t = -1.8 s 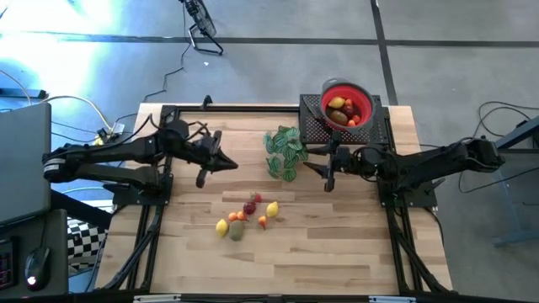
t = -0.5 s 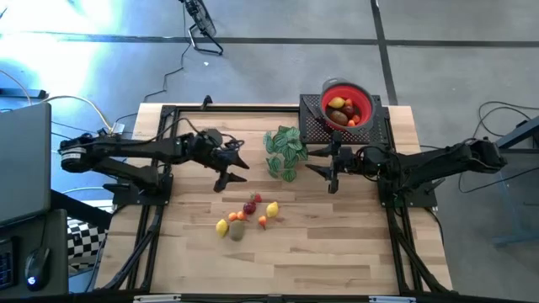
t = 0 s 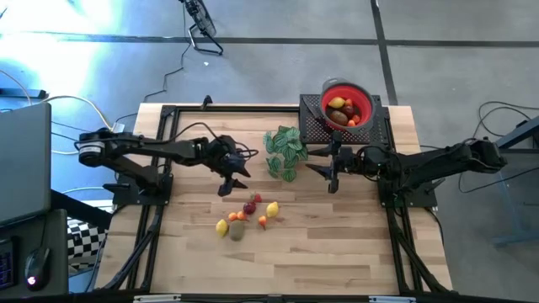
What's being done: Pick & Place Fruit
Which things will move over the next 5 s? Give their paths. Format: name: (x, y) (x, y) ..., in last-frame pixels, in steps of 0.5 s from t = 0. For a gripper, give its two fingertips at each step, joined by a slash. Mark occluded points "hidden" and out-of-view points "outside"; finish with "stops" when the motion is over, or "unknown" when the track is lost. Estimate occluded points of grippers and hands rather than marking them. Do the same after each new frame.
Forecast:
red strawberry: (257, 198) (257, 198) (257, 198) (257, 198) (257, 198) (257, 198) (257, 198) (257, 198) (258, 195) (266, 189) (284, 158)
robot's left gripper: (250, 177)/(247, 187) (252, 184)/(249, 193) (252, 184)/(250, 193) (252, 186)/(250, 195) (253, 191)/(250, 200) (253, 190)/(251, 199) (253, 192)/(251, 197) (252, 193)/(252, 196) (252, 194)/(252, 195) (259, 191)/(259, 191) (277, 157)/(277, 157)
robot's right gripper: (305, 164)/(306, 153) (305, 163)/(306, 153) (305, 163)/(306, 153) (305, 163)/(306, 153) (305, 163)/(306, 153) (305, 163)/(306, 153) (305, 163)/(306, 153) (305, 164)/(306, 154) (305, 165)/(306, 155) (308, 172)/(307, 162) (330, 175)/(327, 164)

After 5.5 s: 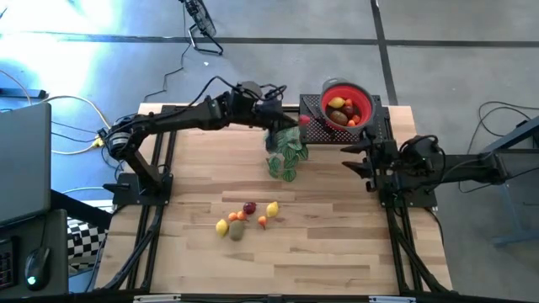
red strawberry: (303, 120) (313, 112) (323, 104) (328, 109) (329, 120) (329, 122) (329, 123) (329, 122) (328, 121) stops
robot's left gripper: (297, 123)/(297, 123) (307, 114)/(307, 114) (319, 108)/(319, 108) (324, 114)/(324, 114) (324, 125)/(324, 125) (324, 127)/(324, 127) (324, 127)/(324, 127) (325, 128)/(325, 128) (325, 128)/(325, 128) (325, 127)/(325, 127) (327, 123)/(325, 130)
robot's right gripper: (342, 161)/(341, 150) (340, 164)/(339, 153) (343, 160)/(342, 148) (339, 145)/(341, 133) (329, 135)/(331, 124) (322, 132)/(324, 122) (321, 130)/(323, 119) (320, 126)/(323, 116) (322, 123)/(323, 121) stops

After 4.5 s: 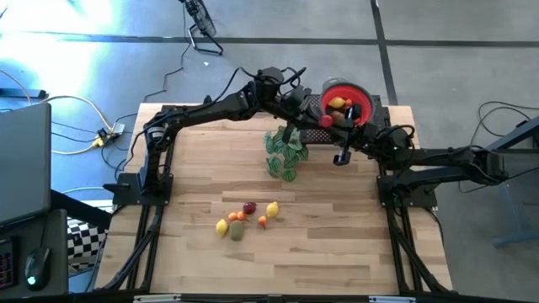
red strawberry: (326, 121) (326, 120) (339, 104) (346, 100) (345, 104) (343, 107) stops
robot's left gripper: (325, 127)/(325, 127) (327, 123)/(325, 130) (321, 114)/(317, 123) (319, 111)/(315, 120) (316, 118)/(310, 126) (316, 117)/(310, 126) (316, 117)/(310, 125) (315, 113)/(313, 117) (303, 129)/(303, 129) (304, 155)/(304, 155) (277, 159)/(277, 159)
robot's right gripper: (323, 122)/(323, 122) (323, 121)/(323, 121) (339, 104)/(339, 104) (342, 93)/(342, 93) (345, 95)/(345, 95) (346, 102)/(347, 101) (344, 102)/(352, 99) (342, 100)/(343, 100) (331, 126)/(331, 126) (322, 152)/(322, 152) (322, 163)/(322, 163)

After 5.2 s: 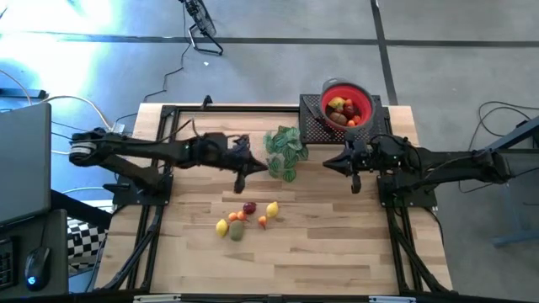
robot's left gripper: (268, 167)/(268, 167) (264, 183)/(264, 183) (261, 190)/(261, 190) (262, 184)/(261, 191) (261, 188)/(257, 205) (257, 190)/(255, 205) (252, 193)/(252, 207) (252, 198)/(253, 212) (252, 200)/(253, 214) (248, 201)/(251, 215) (248, 202)/(251, 215)

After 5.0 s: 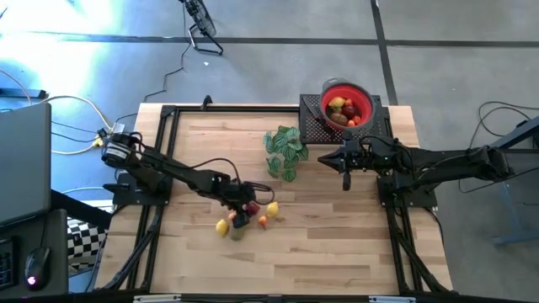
dark red plum: (253, 208) (253, 208) (253, 208) (253, 207) (253, 207) (253, 207) (253, 206) (253, 206) (256, 195) (263, 175) (273, 152)
robot's left gripper: (248, 202)/(251, 215) (250, 201)/(254, 214) (251, 199)/(255, 212) (251, 199)/(255, 212) (251, 199)/(255, 212) (252, 198)/(256, 212) (252, 198)/(256, 212) (253, 201)/(255, 211) (255, 197)/(259, 206) (264, 173)/(267, 181) (278, 147)/(279, 155)

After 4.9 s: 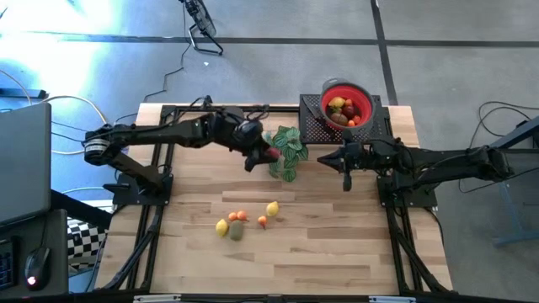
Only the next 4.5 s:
robot's left gripper: (276, 151)/(277, 159) (280, 144)/(280, 152) (280, 144)/(280, 152) (280, 145)/(281, 152) (280, 145)/(281, 152) (280, 144)/(281, 152) (285, 144)/(285, 152) stops
robot's right gripper: (317, 159)/(317, 159) (308, 157)/(308, 154) (295, 167)/(299, 146) (287, 168)/(292, 144) (276, 166)/(281, 141) (274, 164)/(279, 140) (274, 164)/(279, 140) (275, 161)/(279, 142) (275, 156)/(279, 141) (275, 155)/(279, 142)

